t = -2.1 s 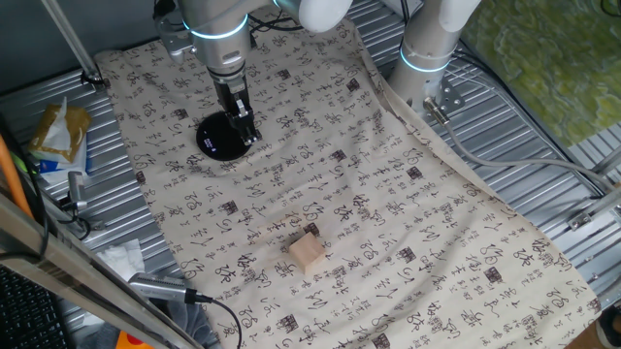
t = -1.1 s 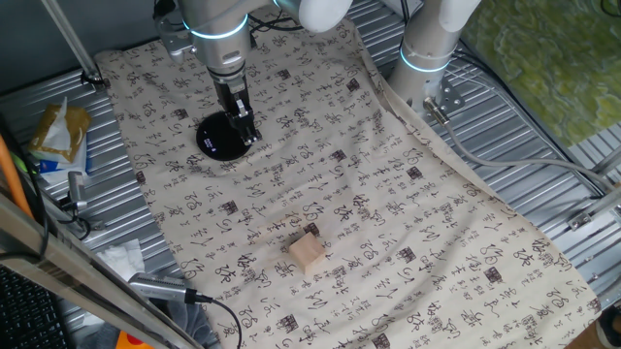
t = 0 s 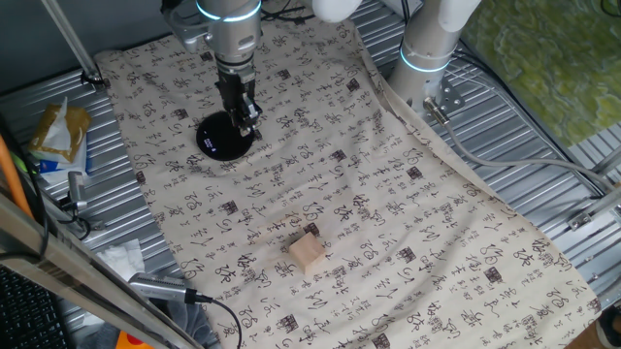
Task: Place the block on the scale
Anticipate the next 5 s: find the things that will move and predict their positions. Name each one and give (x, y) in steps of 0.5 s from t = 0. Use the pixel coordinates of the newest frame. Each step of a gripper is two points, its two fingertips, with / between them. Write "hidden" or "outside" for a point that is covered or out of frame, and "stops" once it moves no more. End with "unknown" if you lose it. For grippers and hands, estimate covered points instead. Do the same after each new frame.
gripper: (245, 135)/(235, 123) (241, 129)/(241, 129) (242, 129)/(242, 129) (242, 131)/(242, 131) (245, 135)/(241, 131) (247, 144)/(238, 132) (245, 149)/(237, 137) (247, 155)/(236, 137) (247, 158)/(236, 140) (245, 163)/(233, 145) (246, 167)/(235, 148)

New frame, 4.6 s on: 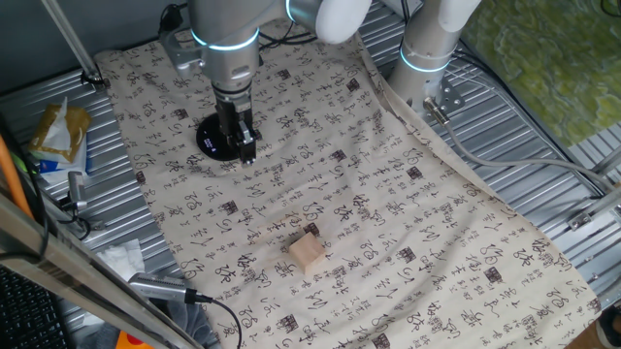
gripper: (245, 164)/(233, 145) (245, 168)/(234, 149) (246, 174)/(234, 155) (248, 179)/(236, 160) (247, 180)/(235, 161) (249, 179)/(235, 160) (254, 172)/(238, 155) stops

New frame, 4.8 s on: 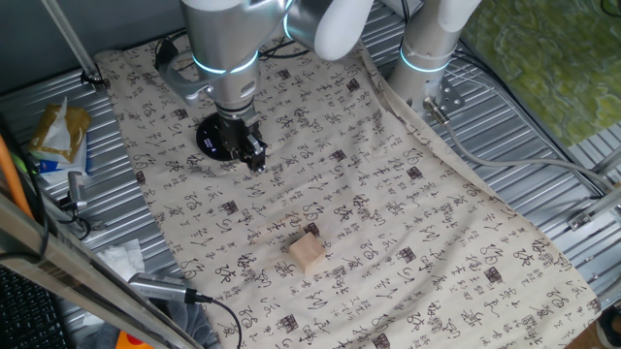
gripper: (254, 172)/(236, 157) (251, 170)/(239, 160) (251, 170)/(239, 160) (252, 173)/(240, 163) (263, 189)/(246, 171) (270, 196)/(255, 177) (274, 205)/(261, 186) (280, 214)/(265, 195) (293, 226)/(278, 206) (299, 237)/(284, 216) (304, 243)/(290, 222)

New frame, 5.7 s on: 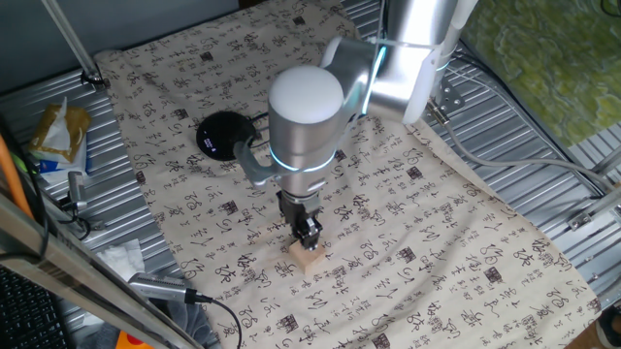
gripper: (304, 246)/(290, 224) (303, 250)/(289, 229) (306, 258)/(288, 232) (313, 265)/(290, 231) (315, 270)/(291, 235) (315, 270)/(294, 241) (315, 269)/(296, 242) (315, 269)/(295, 242) (313, 267)/(295, 243) (311, 264)/(296, 245) (304, 258)/(289, 238)

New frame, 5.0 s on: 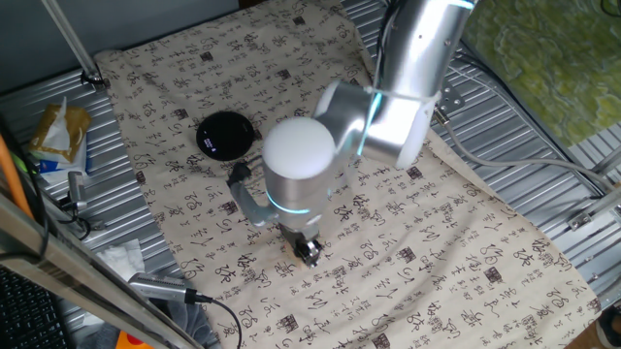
wooden block: (302, 249) (288, 229) (270, 200) (261, 182) (255, 173) (250, 164) (248, 160) stops
gripper: (306, 259)/(291, 240) (291, 241)/(275, 223) (273, 207)/(256, 190) (264, 180)/(247, 166) (257, 169)/(239, 156) (252, 165)/(234, 153) stops

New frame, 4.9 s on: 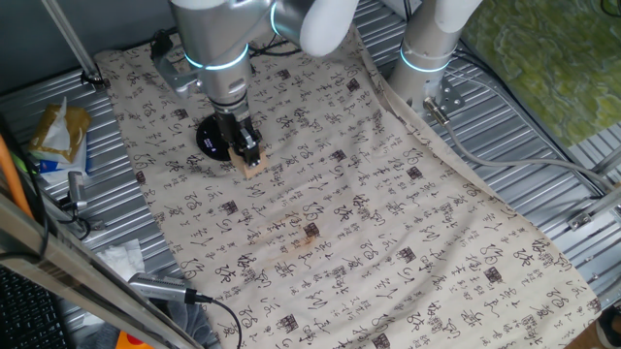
wooden block: (248, 160) (238, 150) (229, 138) (223, 130) (219, 127) (214, 124) (214, 126) stops
gripper: (249, 165)/(235, 149) (239, 155)/(225, 141) (228, 139)/(214, 125) (224, 134)/(210, 121) (220, 129)/(206, 116) (217, 129)/(203, 116) (217, 131)/(203, 118) stops

